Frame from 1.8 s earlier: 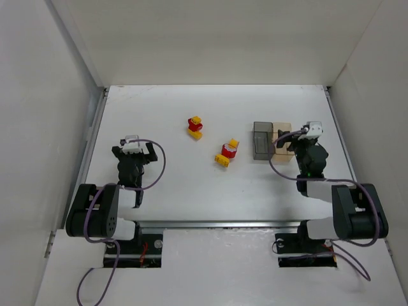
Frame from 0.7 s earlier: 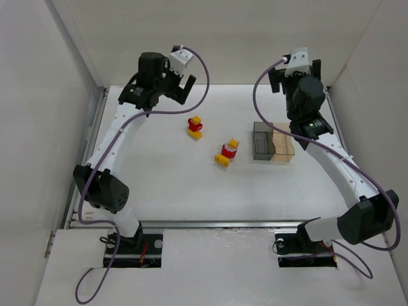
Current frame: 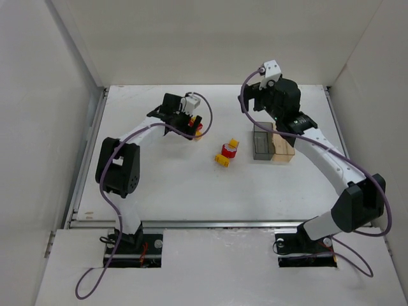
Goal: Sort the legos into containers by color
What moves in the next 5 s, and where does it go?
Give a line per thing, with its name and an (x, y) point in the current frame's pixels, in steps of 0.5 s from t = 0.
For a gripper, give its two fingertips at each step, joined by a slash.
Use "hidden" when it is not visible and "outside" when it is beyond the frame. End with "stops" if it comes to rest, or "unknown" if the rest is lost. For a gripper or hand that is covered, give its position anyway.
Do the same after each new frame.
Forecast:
small yellow lego brick: (194, 120) (196, 121) hidden hidden (211, 120) (212, 120) (212, 120) (212, 120) (211, 121) (211, 122) (218, 116)
red lego brick: (196, 126) hidden hidden hidden (212, 126) (213, 126) (213, 126) (213, 126) (213, 127) (212, 127) (220, 123)
long yellow lego brick: (195, 135) (198, 135) (199, 133) (204, 132) (217, 133) (217, 133) (217, 133) (217, 133) (216, 134) (215, 134) (223, 130)
robot's left gripper: (179, 125)/(195, 134) (184, 125)/(198, 133) (188, 122)/(199, 127) (192, 124)/(200, 129) (198, 121)/(201, 125) (201, 115)/(206, 130) (207, 117)/(211, 131) (207, 124)/(211, 133) (209, 125)/(210, 128) (207, 126)/(208, 129) (211, 117)/(213, 122)
robot's right gripper: (239, 96)/(261, 88) (237, 98)/(257, 91) (234, 98)/(255, 91) (234, 103)/(254, 96) (235, 109)/(254, 101) (230, 118)/(247, 110) (226, 113)/(243, 105) (225, 114)/(241, 106) (225, 114)/(241, 105) (227, 115)/(243, 108) (239, 111)/(255, 106)

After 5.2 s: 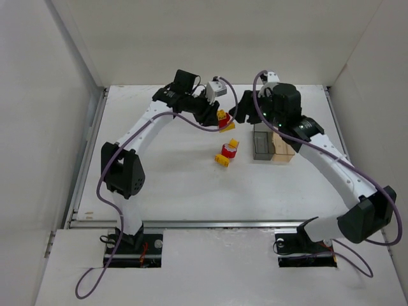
small yellow lego brick: (221, 114) (221, 124) hidden (218, 136) (201, 154) (200, 153) (200, 152) (201, 151) (201, 149) (202, 145) (202, 145)
red lego brick: (223, 120) (224, 131) (228, 137) (221, 144) (201, 161) (200, 159) (200, 158) hidden hidden (202, 153) hidden
long yellow lego brick: (227, 128) (228, 136) (233, 142) (224, 150) (202, 169) (202, 166) (201, 165) (202, 165) (202, 163) stops
robot's left gripper: (216, 118)/(218, 123) (217, 130)/(220, 135) (221, 133)/(224, 137) (214, 138)/(217, 143) (194, 158)/(196, 162) (193, 155)/(195, 162) (188, 153)/(194, 162) (189, 154)/(206, 164) (181, 160)/(201, 167) (173, 152)/(193, 158) (187, 148)/(204, 159)
robot's right gripper: (229, 111)/(241, 109) (219, 120)/(230, 120) (218, 123)/(230, 122) (226, 127)/(245, 124) (224, 137)/(242, 132) (223, 138)/(241, 133) (223, 139)/(241, 134) (223, 138)/(242, 133) (224, 133)/(243, 126) (221, 133)/(239, 126) (221, 133)/(239, 125)

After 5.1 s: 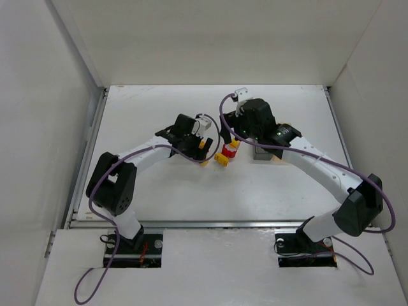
small yellow lego brick: (202, 145) hidden hidden (203, 143) (204, 141) (204, 136) (202, 132) (198, 132) stops
red lego brick: hidden (202, 150) (202, 150) (202, 149) (203, 146) (203, 142) (203, 138) (201, 135) stops
long yellow lego brick: (201, 161) (199, 159) hidden hidden hidden (196, 148) (196, 145) (198, 142) stops
robot's left gripper: (188, 148)/(205, 158) (190, 151)/(203, 158) (192, 153)/(202, 158) (192, 156)/(201, 160) (194, 155)/(199, 157) (191, 152)/(200, 155) (195, 149)/(201, 150) (198, 151)/(198, 151) (189, 151)/(199, 155) (173, 119)/(186, 137) (190, 121)/(197, 140)

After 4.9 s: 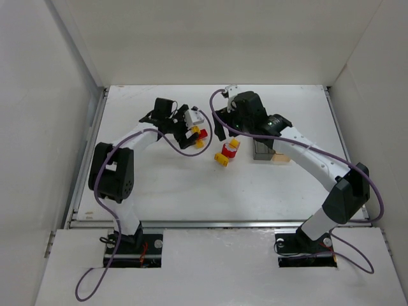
small yellow lego brick: (195, 131) (195, 131) (195, 131) (195, 131) hidden hidden hidden (197, 101) (196, 95) (192, 102) (192, 102)
red lego brick: (200, 135) (200, 135) (200, 135) (200, 135) (200, 135) (197, 136) (190, 138) (196, 107) (193, 100) (190, 106) (190, 106)
long yellow lego brick: (198, 142) (198, 142) (198, 142) (198, 142) (198, 142) (196, 143) (189, 146) (192, 116) (188, 110) (187, 119) (187, 120)
robot's left gripper: (189, 123)/(196, 142) (180, 103)/(189, 123) (159, 126)/(170, 140) (143, 112)/(162, 119) (141, 116)/(161, 121) (146, 122)/(164, 129) (152, 126)/(167, 138) (166, 105)/(177, 127) (177, 105)/(190, 129) stops
robot's right gripper: (215, 131)/(233, 123) (215, 131)/(233, 123) (195, 112)/(210, 107) (187, 131)/(200, 126) (190, 134)/(201, 129) (191, 134)/(197, 131) (186, 135)/(192, 133) (196, 105)/(201, 104) (194, 98)/(199, 98) (190, 106)/(196, 105) (189, 107)/(194, 107)

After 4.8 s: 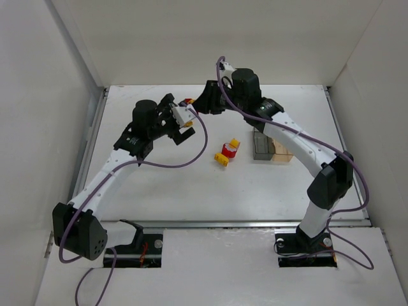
small yellow lego brick: (192, 102) (191, 102) (192, 104) (199, 113) (213, 113) (248, 124) (263, 140) (264, 145) stops
red lego brick: (190, 106) (189, 106) (189, 108) (194, 124) (206, 139) stops
long yellow lego brick: (187, 120) (186, 120) (186, 122) (187, 135) (184, 141) (184, 142) (186, 143) (187, 141) (192, 133) (200, 126) (203, 124)
robot's left gripper: (178, 106)/(192, 129) (180, 106)/(193, 126) (182, 111)/(191, 126) (184, 123)/(193, 138) (180, 132)/(188, 145) (180, 133)/(188, 146) (181, 134)/(189, 148) (186, 135)/(194, 149) (190, 123)/(197, 141) (202, 118)/(208, 137) (205, 117)/(211, 135)
robot's right gripper: (190, 107)/(195, 106) (189, 108)/(194, 107) (189, 109)/(194, 109) (195, 118)/(200, 118) (211, 114)/(217, 115) (253, 117)/(260, 119) (256, 138)/(267, 140) (248, 123)/(268, 124) (218, 123)/(230, 117) (208, 133)/(212, 121) (197, 131)/(199, 125)

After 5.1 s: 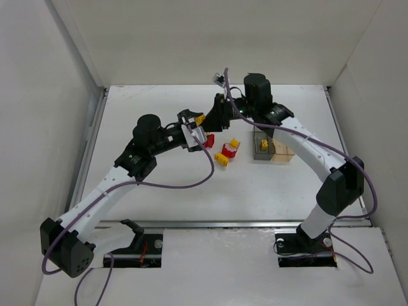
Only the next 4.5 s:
red lego brick: (208, 141) (208, 141) (208, 141) (208, 141) (208, 141) (208, 141) (208, 141) (207, 140) (203, 129) (202, 134)
long yellow lego brick: (203, 124) (217, 115) (263, 133) (265, 135) (265, 136) hidden hidden (264, 137) stops
robot's left gripper: (204, 115)/(211, 133) (198, 111)/(211, 138) (191, 121)/(206, 142) (188, 122)/(204, 143) (169, 124)/(190, 137) (160, 126)/(183, 137) (161, 126)/(184, 137) (163, 128)/(186, 140) (182, 137)/(196, 157) (185, 124)/(187, 144)
robot's right gripper: (197, 129)/(198, 127) (211, 118)/(216, 116) (260, 132)/(268, 132) (257, 137)/(273, 136) (213, 123)/(228, 122) (204, 135)/(217, 137) (206, 136)/(215, 137) (208, 138)/(213, 139) (201, 118)/(206, 117) (199, 125)/(203, 124)

